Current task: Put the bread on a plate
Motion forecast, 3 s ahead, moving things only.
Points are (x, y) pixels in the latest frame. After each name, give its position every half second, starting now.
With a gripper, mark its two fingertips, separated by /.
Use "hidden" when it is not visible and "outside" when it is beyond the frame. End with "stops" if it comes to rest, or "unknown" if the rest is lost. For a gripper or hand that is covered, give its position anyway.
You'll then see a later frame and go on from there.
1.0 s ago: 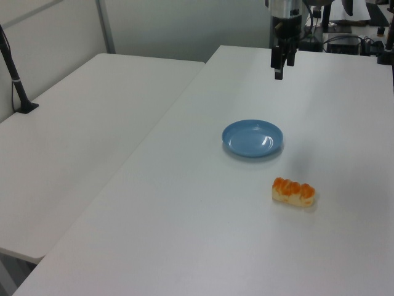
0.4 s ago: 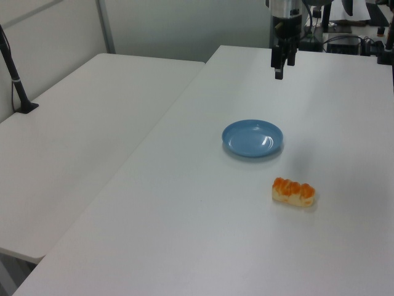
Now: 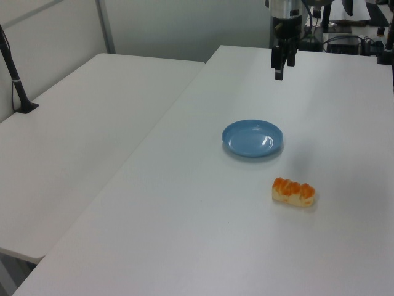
orange-topped bread roll: (294, 192) (294, 192) (294, 192) (293, 191) (291, 188) (272, 151) (256, 124)
gripper: (290, 68)/(280, 80) (293, 86)/(284, 102) (287, 139)/(278, 160) (289, 171)/(281, 194) (291, 183)/(287, 196) (266, 150)/(264, 154) (253, 112)/(250, 116)

